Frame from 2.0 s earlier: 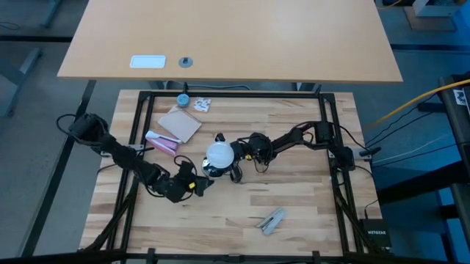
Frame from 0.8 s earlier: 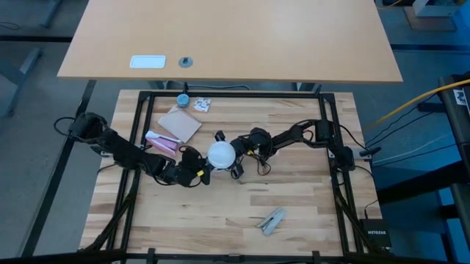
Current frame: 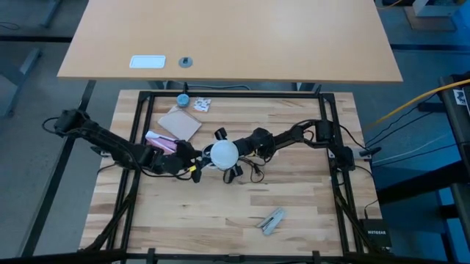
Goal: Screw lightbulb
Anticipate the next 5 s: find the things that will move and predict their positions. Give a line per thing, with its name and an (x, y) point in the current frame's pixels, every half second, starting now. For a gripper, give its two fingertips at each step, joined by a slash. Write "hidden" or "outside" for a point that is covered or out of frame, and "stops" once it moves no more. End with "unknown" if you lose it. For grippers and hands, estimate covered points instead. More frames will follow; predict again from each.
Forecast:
round silver lamp base: (214, 155) (213, 155) (212, 155) (208, 153) (207, 156) (208, 156) (208, 157) (207, 157) (203, 154) (199, 152) (200, 149)
black power cord: (242, 169) (242, 169) (241, 169) (238, 171) (237, 171) (238, 171) (238, 171) (237, 171) (232, 174) (220, 180) (220, 179)
robot's left gripper: (207, 150)/(212, 156) (207, 153)/(211, 159) (205, 155)/(210, 161) (200, 154)/(204, 159) (194, 161)/(198, 167) (195, 175)/(198, 180) (212, 172)/(217, 176) (214, 168)/(217, 170) (204, 163)/(206, 164) (198, 155)/(200, 157) (199, 150)/(201, 151)
robot's right gripper: (211, 170)/(207, 161) (206, 158)/(204, 149) (205, 157)/(203, 148) (205, 156)/(203, 146) (204, 156)/(202, 147) (204, 156)/(202, 146) (204, 156)/(202, 147) (206, 161)/(203, 152) stops

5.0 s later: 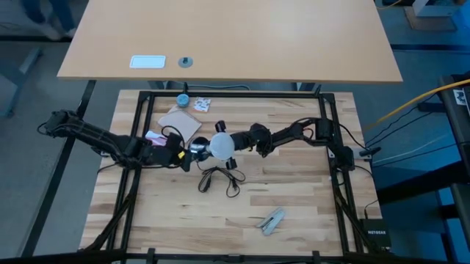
white light bulb: (220, 147) (218, 152) (215, 152) (216, 154) (219, 158) (222, 162) (223, 164) (221, 166) (220, 169) (220, 167) (219, 165)
round silver lamp base: (200, 149) (202, 159) (208, 157) (211, 158) (210, 162) (210, 166) (210, 166) (210, 164) (213, 164) stops
black power cord: (220, 179) (221, 184) (226, 185) (227, 187) (224, 190) (221, 193) (216, 188) (212, 184) (211, 186) (209, 185) (205, 185)
robot's left gripper: (199, 150)/(201, 151) (196, 161)/(200, 167) (194, 173)/(198, 177) (208, 175)/(213, 179) (212, 172)/(215, 174) (210, 181)/(210, 181) (196, 163)/(197, 163) (206, 150)/(207, 150) (214, 151)/(215, 153) (202, 156)/(207, 161) (198, 172)/(202, 178)
robot's right gripper: (206, 162)/(203, 153) (206, 163)/(203, 155) (204, 159)/(202, 150) (204, 158)/(202, 149) (204, 159)/(202, 150) (210, 170)/(206, 162) (215, 178)/(209, 170) (214, 179)/(208, 172) (215, 181)/(209, 173) (213, 178)/(207, 170) (212, 177)/(206, 169)

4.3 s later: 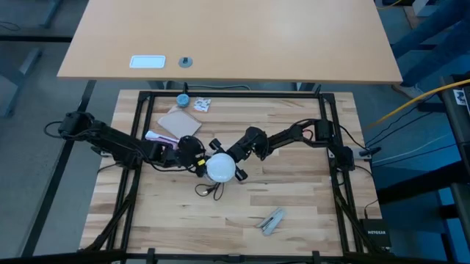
black power cord: (211, 186) (207, 185) (202, 185) (198, 185) (198, 185) (198, 182) (198, 178) (198, 178) (198, 176) (199, 173) (203, 166)
robot's left gripper: (207, 150)/(211, 156) (197, 169)/(201, 174) (203, 178)/(205, 184) (200, 183)/(202, 190) (203, 163)/(207, 169) (204, 150)/(209, 155) (207, 140)/(212, 144) (203, 170)/(205, 176) (214, 183)/(217, 187) (216, 171)/(220, 175) (209, 158)/(213, 162)
robot's right gripper: (215, 180)/(208, 173) (212, 177)/(206, 169) (209, 174)/(204, 165) (208, 170)/(204, 161) (208, 170)/(204, 161) (210, 174)/(205, 166) (212, 177)/(206, 168) (210, 173)/(205, 165) (209, 172)/(205, 163) (212, 175)/(206, 167) (214, 177)/(208, 169)

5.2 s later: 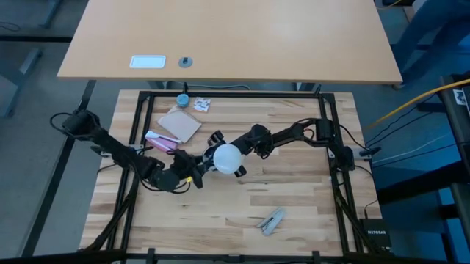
white light bulb: (226, 159) (224, 160) (222, 161) (219, 156) (217, 153) (215, 144) (217, 148) (218, 151) (217, 149) (213, 147) (208, 146)
round silver lamp base: (214, 158) (214, 164) (215, 170) (214, 166) (213, 164) (212, 156) (209, 154) (206, 150) (206, 149) (207, 155) (210, 163)
black power cord: (204, 163) (200, 160) (196, 158) (196, 157) (196, 156) (198, 150) (199, 147) (200, 144) (201, 144) (204, 147) (207, 151)
robot's left gripper: (208, 153)/(213, 158) (203, 148)/(206, 151) (202, 161)/(203, 164) (208, 187)/(209, 189) (214, 188)/(217, 192) (215, 170)/(219, 173) (213, 165)/(216, 167) (204, 158)/(207, 160) (202, 155)/(205, 156) (203, 163)/(206, 164) (203, 171)/(205, 173)
robot's right gripper: (214, 176)/(208, 168) (219, 184)/(212, 177) (211, 174)/(206, 166) (206, 167)/(202, 158) (206, 166)/(202, 157) (200, 147)/(199, 138) (204, 160)/(200, 151) (207, 167)/(202, 159) (205, 164)/(201, 155) (199, 150)/(198, 141) (197, 153)/(197, 144)

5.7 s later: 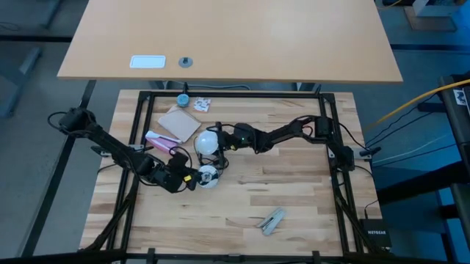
white light bulb: (207, 143) (215, 136) (217, 138) (218, 140) (222, 139) (225, 139) (225, 143) (225, 146) (229, 151) (233, 153) (234, 154)
robot's left gripper: (198, 171)/(201, 173) (197, 169)/(200, 172) (197, 170)/(200, 173) (198, 169)/(201, 172) (188, 150)/(190, 155) (181, 142)/(184, 146) (176, 135)/(179, 140) (171, 130)/(174, 134) (158, 116)/(163, 120) (171, 135)/(174, 138) (179, 134)/(182, 135)
robot's right gripper: (199, 150)/(199, 142) (210, 145)/(210, 139) (217, 146)/(217, 140) (216, 150)/(217, 141) (219, 149)/(219, 141) (225, 148)/(222, 141) (230, 154)/(227, 146) (244, 135)/(241, 126) (269, 120)/(267, 107) (287, 128)/(287, 114) (275, 134)/(276, 122)

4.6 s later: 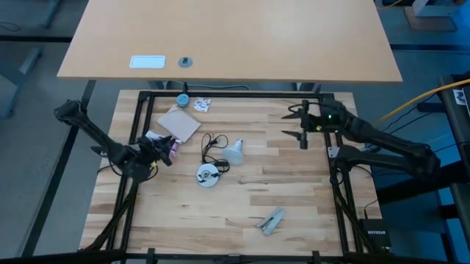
white light bulb: (234, 154) (234, 154) (232, 153) (228, 151) (226, 148) (225, 148) (227, 150) (229, 151) stops
robot's left gripper: (172, 136)/(175, 139) (185, 133)/(188, 135) (197, 141)/(199, 144) (199, 152)/(200, 156) (193, 154)/(195, 159) (192, 152)/(194, 156) (188, 149)/(190, 153) (185, 143)/(186, 147) (180, 138)/(181, 142) stops
robot's right gripper: (282, 131)/(283, 118) (274, 140)/(275, 129) (274, 153)/(274, 141) (281, 158)/(281, 148) (283, 160)/(283, 149) (281, 153)/(282, 141) (283, 148)/(285, 136) (288, 145)/(290, 133) stops

